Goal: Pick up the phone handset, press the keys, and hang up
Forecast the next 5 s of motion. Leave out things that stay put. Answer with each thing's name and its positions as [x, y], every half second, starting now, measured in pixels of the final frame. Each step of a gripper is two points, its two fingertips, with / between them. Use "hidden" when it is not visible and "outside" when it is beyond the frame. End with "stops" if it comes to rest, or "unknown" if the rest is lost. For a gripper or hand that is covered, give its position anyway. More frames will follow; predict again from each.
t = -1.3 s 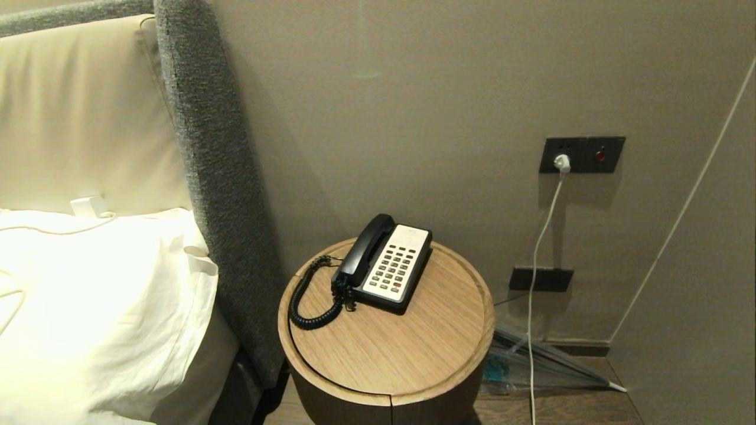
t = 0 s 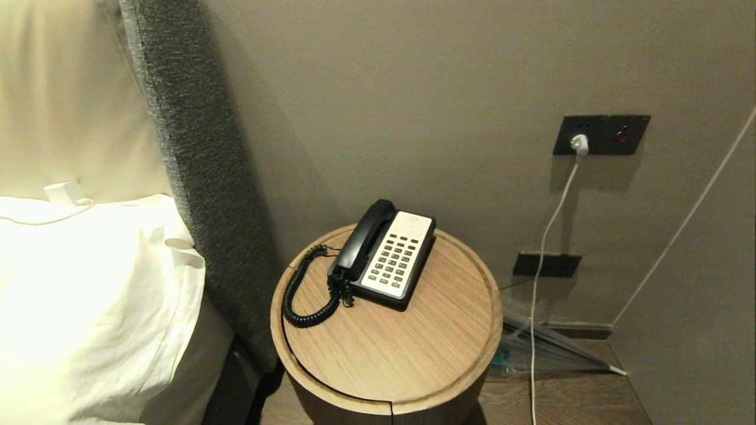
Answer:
black phone handset: [363, 241] [361, 230] [359, 220] [357, 210] [354, 203] stops
robot's left gripper: outside outside outside outside outside outside outside [226, 122]/[229, 123] [321, 163]/[364, 184] [320, 168]/[380, 201] [328, 178]/[392, 215]

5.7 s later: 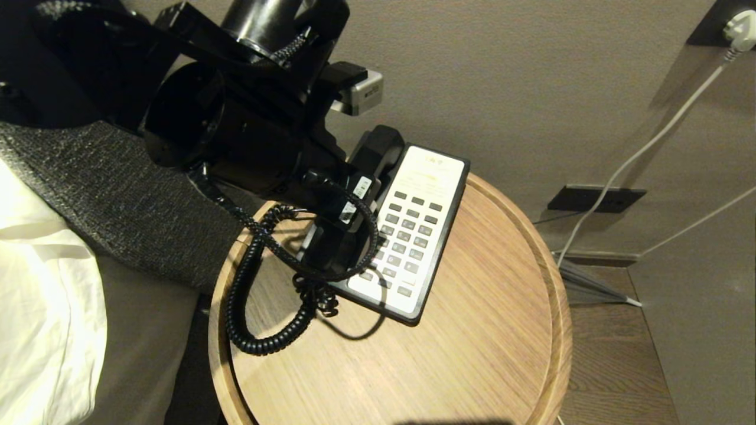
black phone handset: [353, 202] [334, 195] [220, 136] [89, 68] [18, 29] hidden hidden hidden hidden hidden hidden
robot's left gripper: [346, 191]/[372, 205] [335, 180]/[363, 193] [263, 118]/[298, 116] [74, 59]/outside outside outside outside outside outside outside outside
robot's right gripper: outside outside outside outside outside outside [591, 157]/[592, 157] [474, 178]/[475, 178] [444, 198]/[445, 198] [432, 216]/[433, 216] [427, 222]/[428, 221]

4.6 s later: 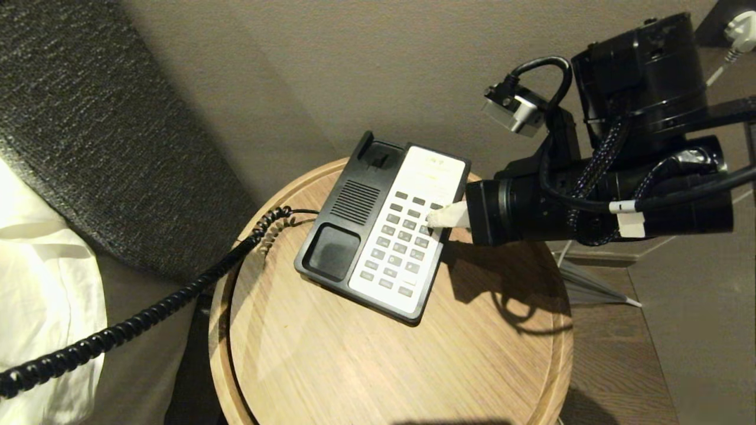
robot's right gripper: [431, 218]/[432, 218] [426, 223]/[428, 223] [422, 221]/[423, 221] [423, 218]/[425, 218] [419, 234]/[421, 233] [420, 239]/[421, 239] [419, 239]/[420, 239] [423, 235]/[424, 235] [425, 242]/[426, 242] [422, 254]/[423, 254] [418, 255]/[419, 254]

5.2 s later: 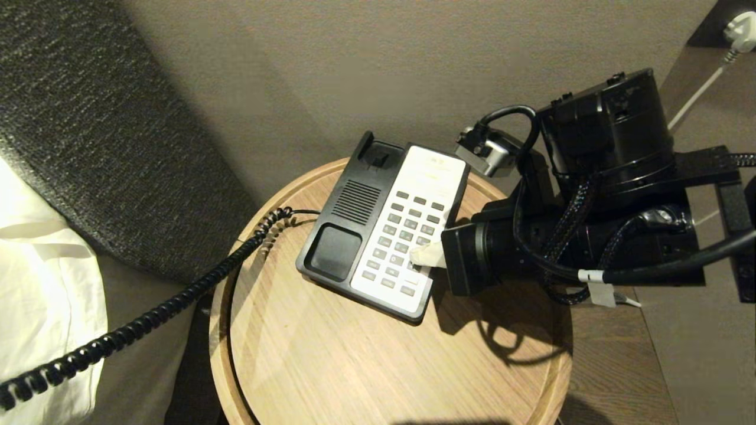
black phone handset: hidden hidden hidden hidden hidden hidden [12, 136] [158, 163] [279, 183] [329, 195] [340, 205]
robot's left gripper: outside outside outside outside outside outside outside [182, 181]/[205, 180] [284, 150]/[319, 152] [324, 178]/[359, 182] [333, 181]/[366, 185]
robot's right gripper: [416, 254]/[418, 254] [415, 263]/[417, 262] [415, 284]/[416, 283] [413, 289]/[414, 288] [409, 291]/[411, 291] [410, 288]/[411, 287] [441, 269]/[443, 268] [537, 242]/[539, 242] [612, 243]/[613, 243] [635, 240]/[636, 240] [642, 239]/[643, 239]

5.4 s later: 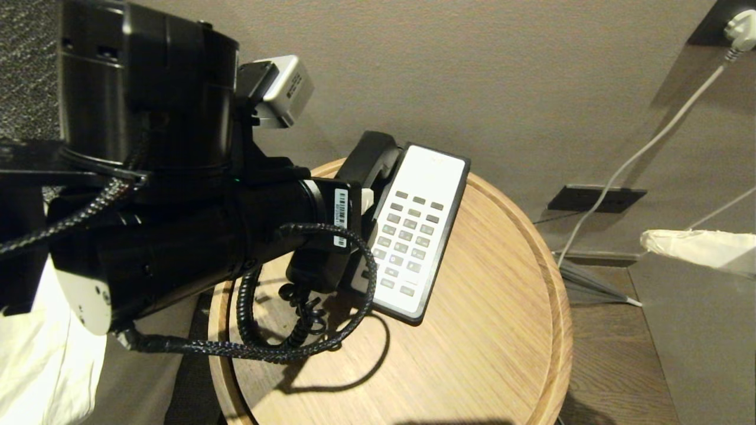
black phone handset: [343, 210] [348, 204] [351, 202] [352, 204] [351, 205] [348, 203] [349, 203] [352, 202] stops
robot's left gripper: [336, 190]/[368, 194] [341, 190]/[372, 195] [348, 184]/[377, 190] [345, 197]/[373, 203] [333, 196]/[376, 206] [329, 182]/[391, 196] [337, 189]/[382, 199] [347, 187]/[374, 193] [352, 186]/[379, 192] [351, 185]/[387, 193] [332, 167]/[393, 176]
robot's right gripper: [643, 238]/[645, 238] [646, 237]/[648, 237] [646, 240]/[648, 240] [645, 240]/[647, 240] [646, 242]/[647, 242] [645, 254]/[646, 254] [650, 253]/[651, 253] [650, 254]/[651, 254] [650, 256]/[652, 256] [649, 259]/[650, 259] [648, 264]/[649, 263]

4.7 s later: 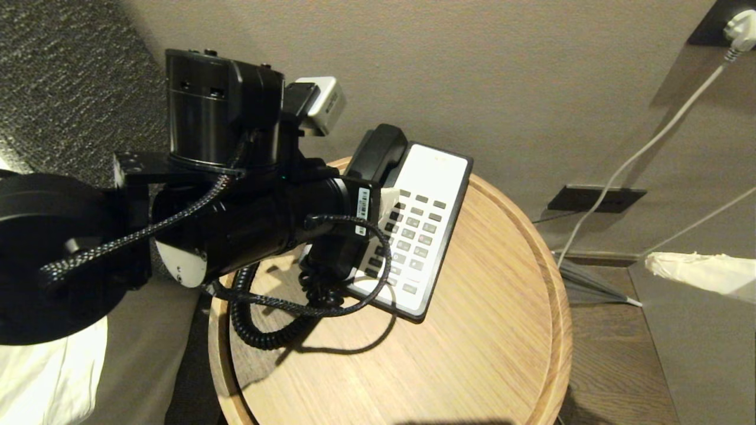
robot's left gripper: [346, 183]/[392, 193] [313, 158]/[381, 165] [221, 134]/[253, 131] [96, 85]/[98, 83] [28, 60]/[30, 58] [23, 64]/[24, 62] [16, 64]/[17, 62] [19, 72]/[20, 69] [17, 74]/[18, 72] [4, 65]/[5, 62] outside
robot's right gripper: [648, 261]/[649, 260] [643, 265]/[645, 265] [564, 247]/[566, 247] [440, 273]/[442, 272] [412, 298]/[414, 297] [408, 284]/[409, 284] [408, 282]/[410, 281] [411, 273]/[413, 273] [413, 284]/[415, 284] stops

